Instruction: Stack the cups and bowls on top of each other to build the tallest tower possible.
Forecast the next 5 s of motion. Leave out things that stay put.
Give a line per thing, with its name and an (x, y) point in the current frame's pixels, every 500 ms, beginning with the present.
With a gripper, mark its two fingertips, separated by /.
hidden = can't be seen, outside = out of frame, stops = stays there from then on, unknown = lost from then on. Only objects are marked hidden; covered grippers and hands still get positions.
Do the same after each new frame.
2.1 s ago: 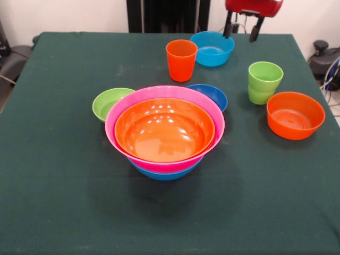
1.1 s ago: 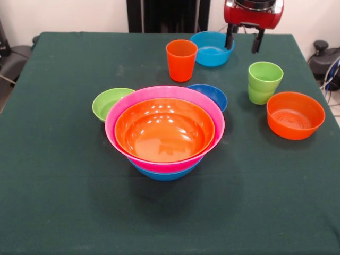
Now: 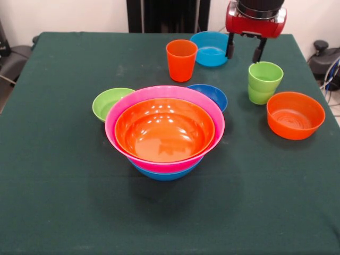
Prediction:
gripper: (255, 61)/(235, 58) (253, 66)/(233, 63) (251, 80)/(232, 77) (250, 85)/(230, 82) (261, 70)/(239, 68) (271, 55)/(248, 53) (281, 52)/(258, 50) (299, 45)/(276, 44) (298, 46)/(275, 44) (293, 55)/(270, 54) (284, 65)/(263, 63)

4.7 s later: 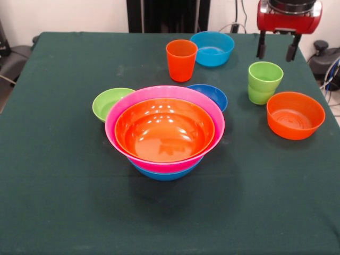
gripper: (290, 59)/(268, 57) (282, 66)/(261, 64) (279, 67)/(258, 64) (278, 68)/(257, 65) (270, 80)/(251, 77) (270, 84)/(250, 81) (270, 84)/(250, 81) (271, 82)/(251, 80) (271, 64)/(251, 61) (271, 60)/(251, 57) (270, 61)/(250, 58)

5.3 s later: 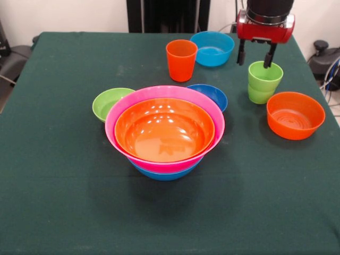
gripper: (266, 67)/(246, 64) (262, 68)/(243, 65) (255, 68)/(236, 65) (252, 69)/(233, 66) (251, 76)/(232, 74) (255, 74)/(236, 71) (253, 49)/(234, 47) (254, 40)/(234, 37) (239, 37)/(219, 34) (225, 36)/(206, 32) (233, 35)/(214, 31)

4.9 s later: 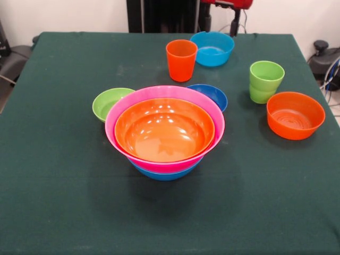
gripper: (233, 35)/(214, 31) (252, 32)/(232, 29) (261, 30)/(241, 28) (265, 29)/(245, 27) (261, 34)/(242, 31) (259, 42)/(240, 40) (257, 55)/(238, 53) (253, 60)/(235, 58) (242, 60)/(225, 58) (240, 64)/(223, 61) (247, 63)/(230, 61)

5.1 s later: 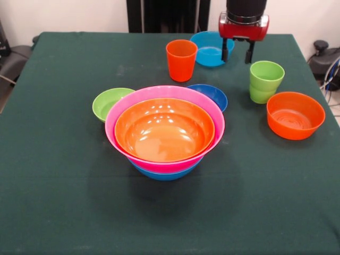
green plastic cup: (266, 81) (266, 81) (266, 81) (266, 81) (266, 81) (265, 81) (266, 79) (268, 74) (256, 76) (243, 83) (230, 86)
gripper: (247, 62)/(230, 61) (261, 59)/(243, 58) (274, 54)/(256, 53) (266, 54)/(248, 52) (257, 58)/(239, 56) (253, 61)/(235, 58) (252, 61)/(234, 59) (249, 64)/(232, 61) (251, 56)/(233, 53) (254, 39)/(235, 36) (255, 37)/(236, 33)

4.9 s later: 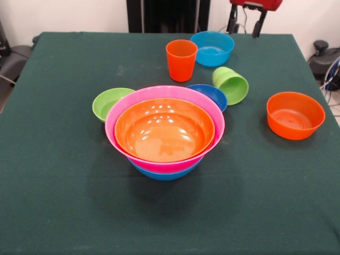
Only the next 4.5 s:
gripper: (255, 36)/(236, 33) (245, 39)/(225, 35) (234, 44)/(214, 38) (214, 51)/(193, 44) (191, 63)/(171, 54) (199, 77)/(181, 66) (189, 66)/(169, 56) (124, 32)/(103, 24) (86, 4)/outside (128, 1)/outside

